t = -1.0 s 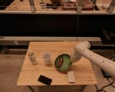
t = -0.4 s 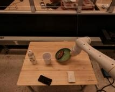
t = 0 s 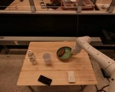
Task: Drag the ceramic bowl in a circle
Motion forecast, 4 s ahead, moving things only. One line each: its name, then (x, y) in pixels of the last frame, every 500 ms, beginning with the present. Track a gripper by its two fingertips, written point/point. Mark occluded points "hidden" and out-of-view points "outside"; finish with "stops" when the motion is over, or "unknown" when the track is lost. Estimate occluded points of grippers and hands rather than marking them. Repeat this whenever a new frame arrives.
green ceramic bowl: (64, 53) (71, 53) (77, 56) (76, 59) (70, 61) (62, 61) (61, 56) (65, 53) (72, 52)
red-brown snack packet: (62, 52) (68, 52) (74, 54) (73, 58) (66, 61) (59, 60) (58, 56) (62, 52) (69, 51)
robot's right gripper: (72, 55)/(72, 54) (79, 56)/(78, 55) (85, 59)/(85, 59) (85, 61)/(85, 61) (77, 61)/(76, 61) (70, 60)/(69, 60) (69, 56)/(68, 56) (73, 54)/(72, 54) (79, 56)/(78, 55)

